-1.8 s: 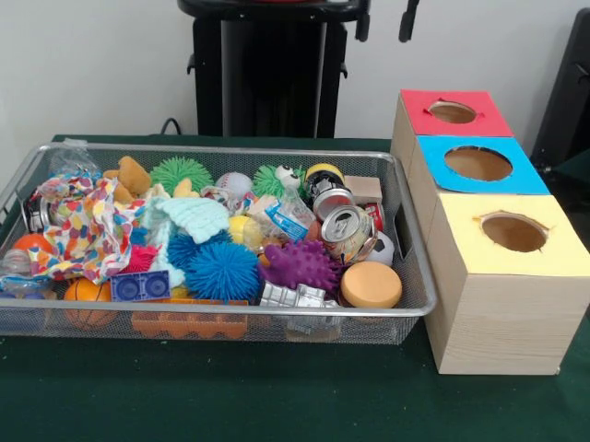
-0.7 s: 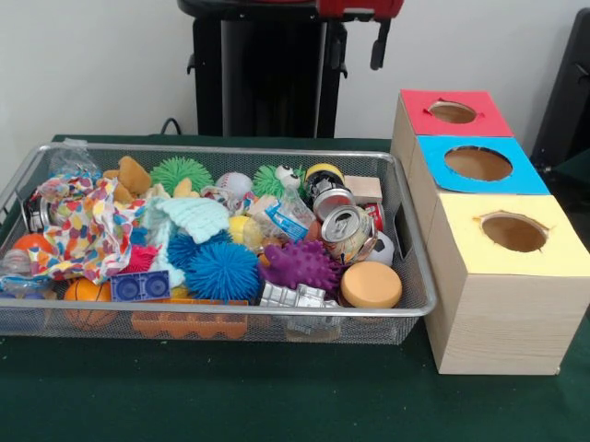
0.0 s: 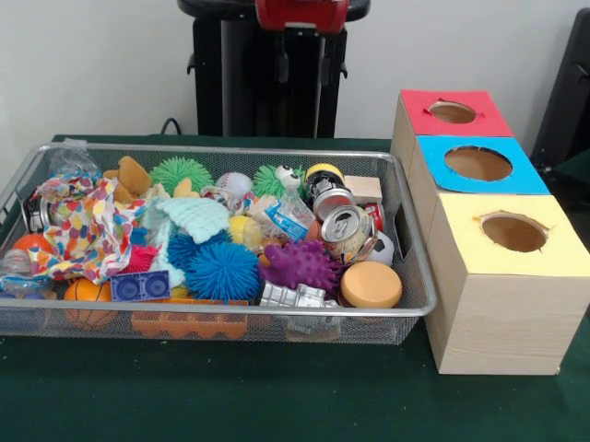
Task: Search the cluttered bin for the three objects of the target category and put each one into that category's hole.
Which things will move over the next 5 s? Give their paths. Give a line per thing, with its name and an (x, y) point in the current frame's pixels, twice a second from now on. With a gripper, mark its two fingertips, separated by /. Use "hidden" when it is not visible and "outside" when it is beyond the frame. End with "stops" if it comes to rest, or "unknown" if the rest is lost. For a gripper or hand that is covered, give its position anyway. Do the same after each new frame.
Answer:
gripper: (313, 84)/(281, 83) (276, 99)/(244, 98) (229, 120)/(195, 118) (186, 149)/(152, 147) (153, 185)/(118, 183) (106, 237)/(68, 234) (99, 247)/(61, 244) (105, 247)/(66, 243) (116, 244)/(78, 241) (132, 247)/(95, 245) (142, 258)/(107, 257)

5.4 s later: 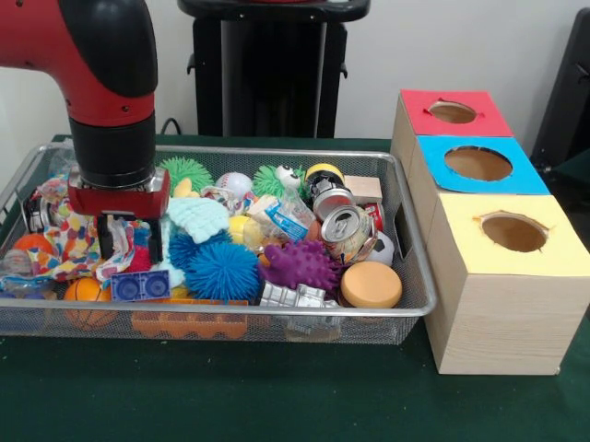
polka-dot paper napkin: (87, 239) (85, 237) (85, 235) (95, 218) (131, 185) (160, 222) (159, 329) stops
multicoloured spiky caterpillar toy: (132, 242) (130, 243) (129, 243) (140, 230) (172, 203) (201, 221) (206, 285) stops
gripper: (145, 264)/(110, 263) (128, 263)/(121, 263) (122, 264)/(122, 264) (130, 233)/(130, 233) (170, 186)/(170, 186) (222, 163)/(194, 163) (244, 154)/(204, 154) (244, 171)/(205, 172) (237, 201)/(200, 202) (218, 206)/(181, 206) (195, 215)/(154, 213)

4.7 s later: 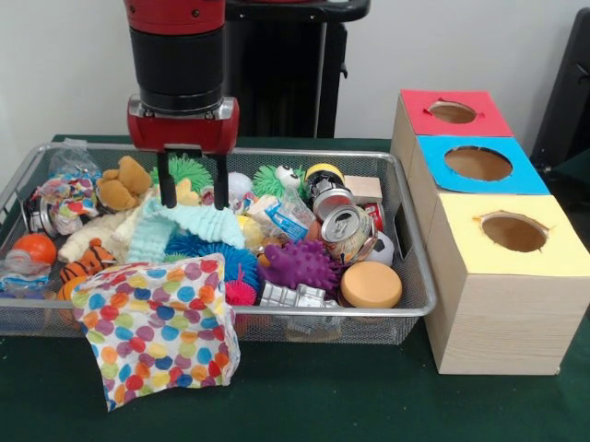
gripper: (219, 206)/(182, 206) (195, 215)/(155, 213) (182, 226)/(140, 225) (189, 248)/(147, 247) (201, 262)/(159, 261) (202, 265)/(160, 265) (204, 271)/(163, 270) (210, 281)/(170, 281) (196, 283)/(196, 283) (199, 284)/(199, 284) (198, 264)/(198, 264)

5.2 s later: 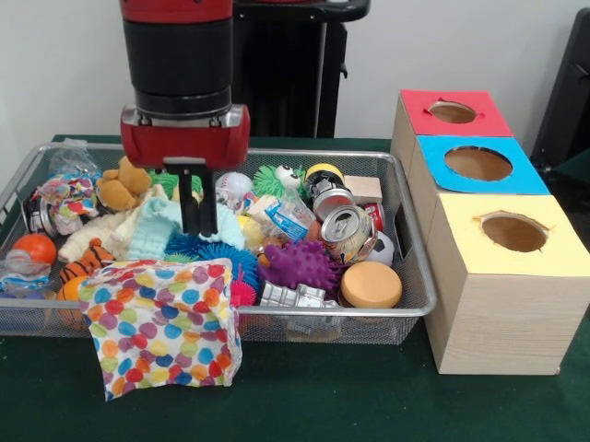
gripper: (194, 235)/(194, 235) (211, 226)/(179, 226) (220, 226)/(175, 226) (237, 239)/(194, 240) (238, 264)/(196, 265) (226, 272)/(186, 273) (215, 273)/(175, 274) (195, 274)/(192, 274) (192, 278)/(192, 278) (213, 277)/(172, 278) (214, 278)/(174, 279)

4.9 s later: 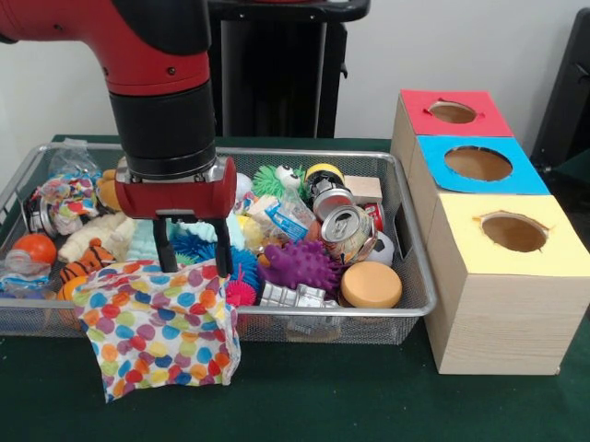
polka-dot paper napkin: (159, 327) (162, 327) (170, 325) (177, 322) (191, 316) (202, 236) (207, 182) (246, 148) (293, 122) (341, 112) (376, 125)
gripper: (213, 277)/(173, 278) (221, 286)/(181, 288) (215, 298)/(214, 298) (219, 307)/(219, 307) (224, 253)/(224, 253) (241, 165)/(241, 165) (243, 122)/(243, 122) (276, 91)/(276, 91) (326, 67)/(326, 67) (373, 60)/(373, 60) (406, 76)/(406, 76)

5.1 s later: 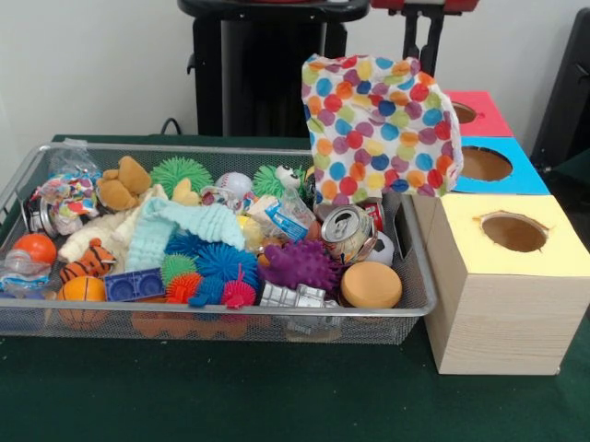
polka-dot paper napkin: (383, 129) (413, 139) (437, 143) (445, 149) (472, 138) (510, 107) (519, 111) (501, 145) (466, 194) (469, 205) (480, 196)
gripper: (411, 84)/(411, 84) (443, 100)/(443, 100) (473, 105)/(473, 105) (482, 130)/(482, 130) (510, 100)/(510, 100) (551, 52)/(551, 52) (564, 58)/(564, 58) (530, 105)/(530, 105) (489, 153)/(489, 153) (502, 162)/(502, 162) (523, 159)/(523, 159)

